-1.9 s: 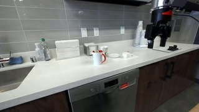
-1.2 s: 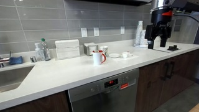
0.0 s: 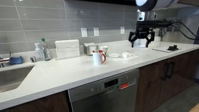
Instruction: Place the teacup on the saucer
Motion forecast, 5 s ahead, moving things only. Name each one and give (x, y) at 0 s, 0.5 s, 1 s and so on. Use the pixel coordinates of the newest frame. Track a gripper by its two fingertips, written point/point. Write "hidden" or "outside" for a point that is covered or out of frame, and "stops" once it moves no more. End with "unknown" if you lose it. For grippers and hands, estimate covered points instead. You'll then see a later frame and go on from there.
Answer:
small white teacup: (125, 55) (125, 55) (125, 55) (125, 55) (125, 55) (125, 55) (125, 55) (125, 55) (125, 55) (124, 52) (120, 49)
gripper: (146, 47)/(133, 47) (141, 50)/(129, 51) (136, 54)/(125, 54) (134, 54)/(124, 55) (134, 54)/(124, 55) (134, 55)/(125, 56) (132, 56)/(124, 56) (128, 57)/(126, 57) (127, 57)/(126, 57) (126, 54)/(125, 54) (123, 51)/(122, 51)

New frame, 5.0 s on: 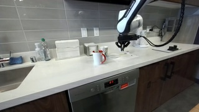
small white teacup: (120, 49) (115, 49) (115, 50) (114, 51) (114, 52) stops
gripper: (123, 51)/(122, 51) (117, 50)/(116, 50) (117, 52)/(116, 52) (117, 54)/(116, 54) (116, 54)/(115, 54) (115, 55)/(114, 55) (115, 55)/(114, 55) (115, 55)/(114, 55) (115, 55)/(114, 55) (116, 55)/(115, 56) (117, 55)/(114, 56)

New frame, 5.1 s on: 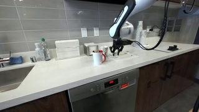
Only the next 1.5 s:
gripper: (118, 55)/(114, 56) (121, 53)/(113, 54) (129, 46)/(119, 47) (136, 41)/(126, 42)

